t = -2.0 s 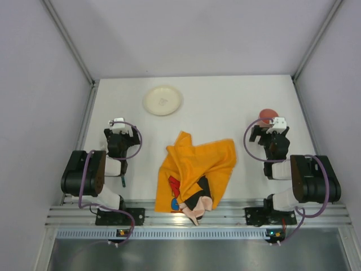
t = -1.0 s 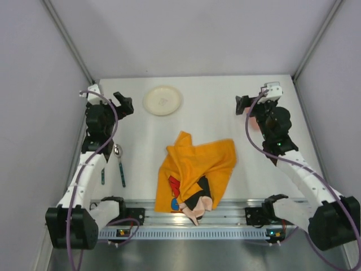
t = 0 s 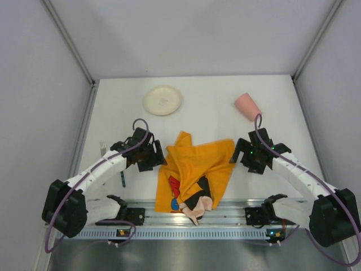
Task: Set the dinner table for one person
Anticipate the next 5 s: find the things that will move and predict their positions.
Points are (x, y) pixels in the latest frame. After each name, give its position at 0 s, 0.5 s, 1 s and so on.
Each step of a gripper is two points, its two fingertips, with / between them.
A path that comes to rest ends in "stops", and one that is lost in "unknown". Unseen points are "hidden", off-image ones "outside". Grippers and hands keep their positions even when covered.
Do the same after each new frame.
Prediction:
orange Mickey Mouse placemat: (195, 173) (195, 173) (195, 171) (195, 155) (192, 158) (191, 159) (191, 159) (191, 157) (190, 152) stops
robot's left gripper: (153, 168)/(166, 163) (153, 175)/(165, 170) (167, 168)/(167, 168) (147, 160)/(147, 160) (134, 153)/(134, 153) (123, 151)/(141, 144) (136, 148)/(152, 141) (148, 154)/(164, 148) (148, 147)/(164, 141) (147, 147)/(163, 141) (142, 120)/(157, 111)
robot's right gripper: (230, 161)/(248, 170) (224, 159)/(241, 166) (226, 158)/(227, 158) (234, 123)/(234, 123) (240, 134)/(241, 134) (234, 121)/(244, 122) (237, 130)/(237, 130) (226, 139)/(226, 140) (227, 136)/(227, 136) (225, 132)/(225, 132) (216, 106)/(227, 108)

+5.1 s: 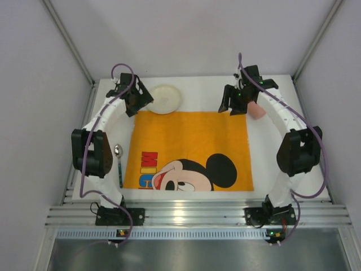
cream plate: (164, 99) (165, 98) (171, 96) (184, 93) (193, 147) (191, 156) stops
spoon with green handle: (120, 165) (120, 165) (120, 165) (120, 165) (120, 165) (120, 165) (120, 165) (119, 161) (116, 150) (145, 131) (197, 115)
robot's left gripper: (138, 112)/(152, 102) (145, 110)/(155, 100) (153, 104)/(153, 104) (166, 101)/(166, 101) (171, 151)/(171, 151) (145, 142)/(160, 138) (111, 159)/(125, 153) (116, 163)/(122, 160) (117, 158)/(117, 158) (132, 118)/(132, 118) (197, 107)/(198, 107)
robot's right gripper: (219, 112)/(230, 114) (228, 134)/(240, 136) (236, 139)/(247, 143) (231, 125)/(242, 127) (232, 138)/(244, 141) (236, 143)/(248, 145) (237, 146)/(249, 149) (236, 148)/(248, 150) (234, 146)/(249, 149) (212, 132)/(227, 134) (194, 129)/(205, 130)

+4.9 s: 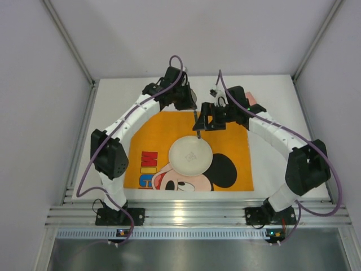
spoon with green handle: (196, 115) (207, 118) (221, 132) (226, 151) (227, 155) stops
fork with green handle: (103, 163) (103, 163) (103, 163) (103, 163) (103, 163) (103, 163) (104, 163) (110, 158) (134, 137) (149, 143) (152, 153)
robot's left gripper: (195, 107)/(195, 107) (198, 110)/(209, 108) (129, 134)/(143, 128) (103, 146)/(118, 140) (98, 152)/(113, 145) (98, 161)/(112, 154) (102, 165)/(114, 157) (111, 159)/(111, 159) (132, 137)/(133, 136) (151, 136)/(152, 136) (146, 153)/(160, 151)
robot's right gripper: (193, 129)/(205, 129) (202, 130)/(203, 130) (218, 146)/(219, 146) (222, 166)/(226, 167) (223, 165)/(231, 167) (224, 154)/(233, 155) (225, 155)/(234, 156) (225, 152)/(233, 153) (226, 144)/(240, 145) (231, 133)/(246, 135) (232, 92)/(247, 97)

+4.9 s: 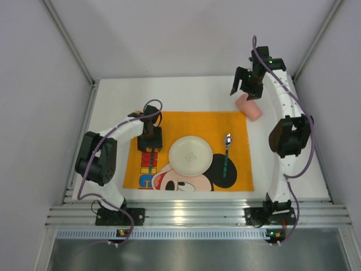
pink cup: (249, 106) (249, 107) (248, 110) (249, 121) (259, 122) (271, 121) (275, 134) (285, 152) (283, 160) (278, 161) (275, 170)
robot's left gripper: (146, 152)/(159, 151) (146, 155)/(161, 154) (147, 155)/(161, 154) (147, 155)/(161, 154) (148, 155)/(162, 154) (149, 156)/(163, 154) (149, 157)/(164, 154) (151, 155)/(165, 153) (152, 155)/(166, 153) (153, 155)/(167, 154) (156, 154)/(169, 153)
robot's right gripper: (231, 95)/(247, 100) (239, 95)/(255, 100) (240, 99)/(256, 103) (253, 110)/(253, 111) (259, 101)/(267, 103) (262, 101)/(279, 108) (275, 118)/(278, 119) (269, 129)/(282, 135) (272, 133)/(288, 136) (274, 145)/(289, 148) (279, 158)/(280, 158)

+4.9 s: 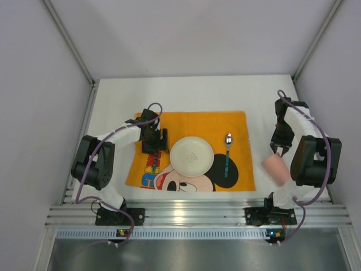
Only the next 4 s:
pink cup: (276, 169) (265, 174) (257, 137) (244, 117) (236, 112) (231, 114) stops
robot's left gripper: (155, 155)/(169, 153) (158, 153)/(171, 151) (149, 155)/(165, 153) (135, 156)/(152, 152) (132, 155)/(150, 151) (130, 155)/(148, 151) (130, 152)/(149, 148) (130, 135)/(148, 132) (122, 126)/(141, 122)
robot's right gripper: (277, 155)/(282, 156) (277, 163)/(278, 163) (278, 123)/(278, 123) (257, 105)/(257, 105) (247, 103)/(247, 103) (244, 108)/(244, 108) (235, 104)/(249, 107) (248, 77)/(271, 82) (244, 115)/(264, 119)

